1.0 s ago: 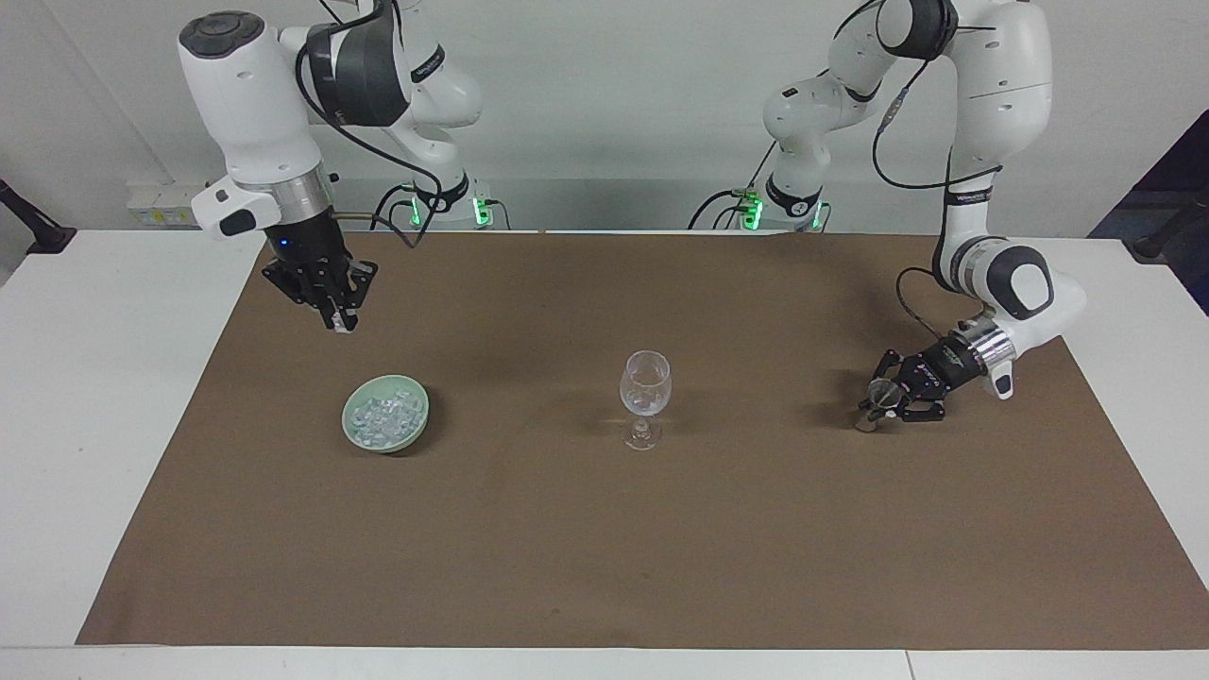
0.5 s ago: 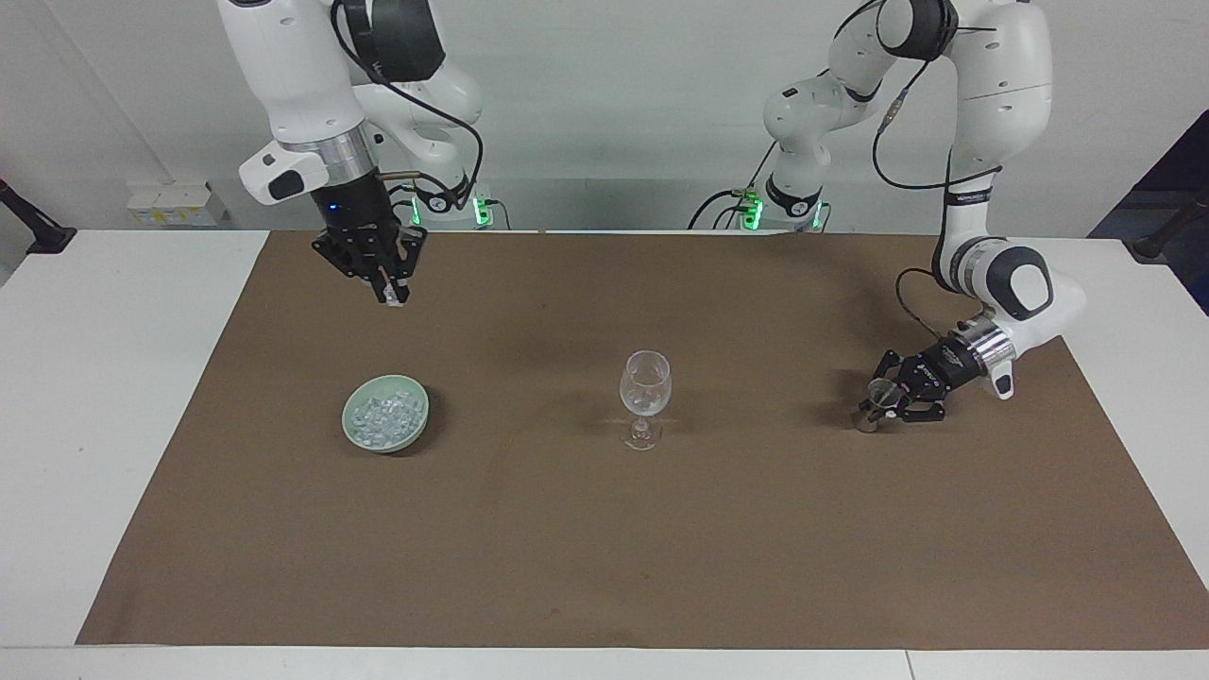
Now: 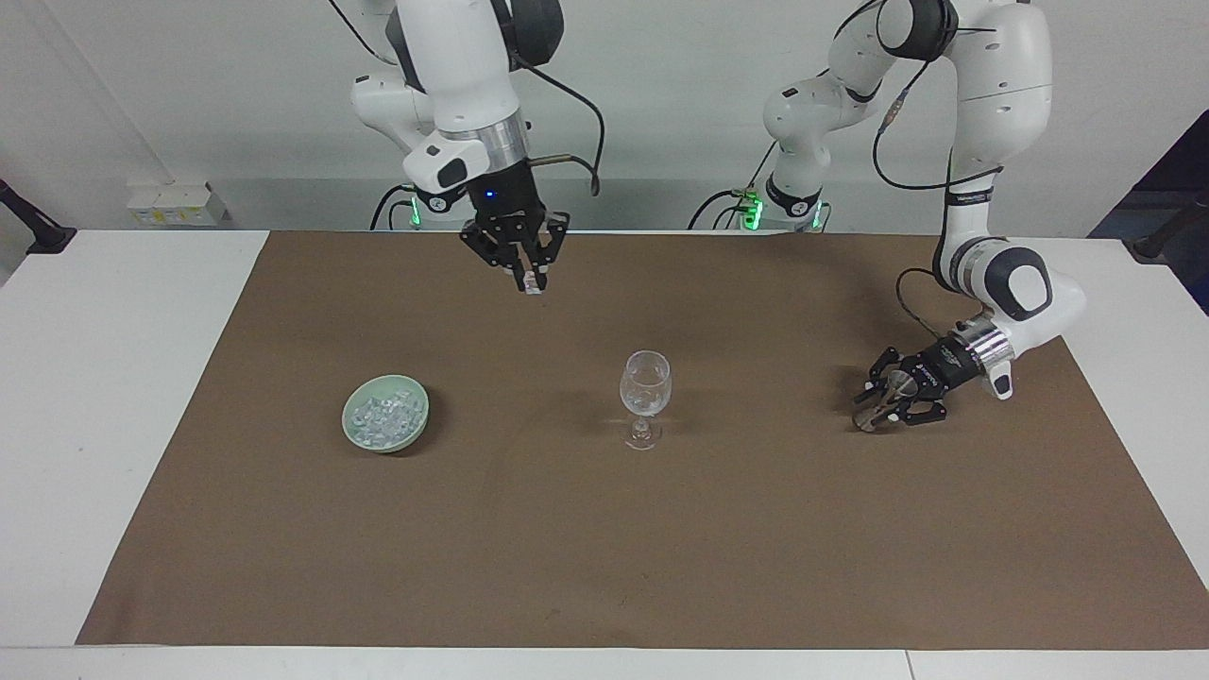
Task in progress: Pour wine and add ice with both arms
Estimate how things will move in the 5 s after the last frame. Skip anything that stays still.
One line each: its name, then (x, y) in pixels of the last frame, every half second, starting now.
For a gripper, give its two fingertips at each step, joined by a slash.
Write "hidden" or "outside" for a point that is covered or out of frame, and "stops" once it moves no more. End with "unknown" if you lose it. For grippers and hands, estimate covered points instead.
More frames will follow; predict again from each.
clear ice cube: (533, 287) (618, 314) (642, 346) (646, 358) (645, 365) (644, 381) (644, 399) stops
robot's left gripper: (875, 425)/(859, 405) (879, 427)/(856, 396) (896, 427)/(865, 385) (918, 422)/(893, 379) (948, 410)/(934, 372) (961, 385)/(971, 360) (942, 358)/(982, 345) (911, 307)/(970, 303) (902, 248)/(966, 251) (889, 249)/(952, 253) (889, 248)/(952, 252)
robot's right gripper: (527, 287)/(542, 286) (614, 316)/(629, 316) (635, 350)/(651, 350) (640, 360)/(655, 360) (637, 370)/(652, 370) (635, 371)/(654, 371) (634, 370)/(657, 370) (630, 357)/(654, 357) (543, 315)/(577, 320) (394, 249)/(459, 268) (355, 221)/(419, 238)

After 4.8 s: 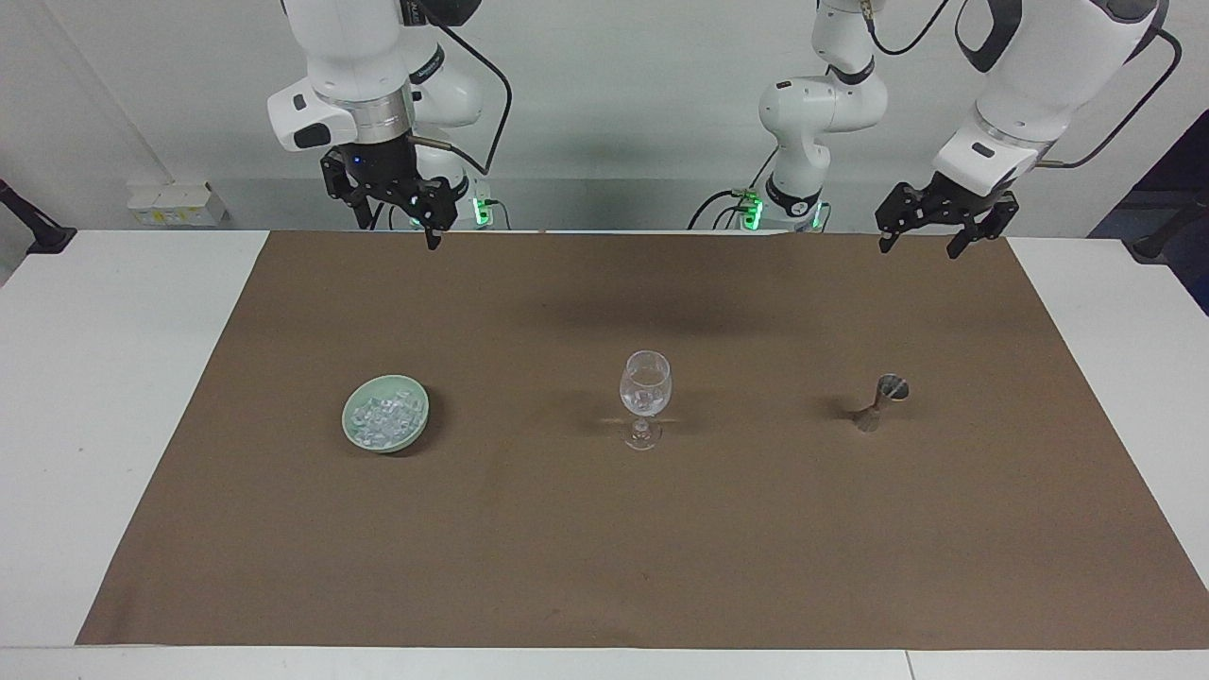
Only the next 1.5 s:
robot's right gripper: (370, 225)/(433, 244) (342, 225)/(405, 239) (294, 232)/(358, 245) (308, 232)/(374, 242)

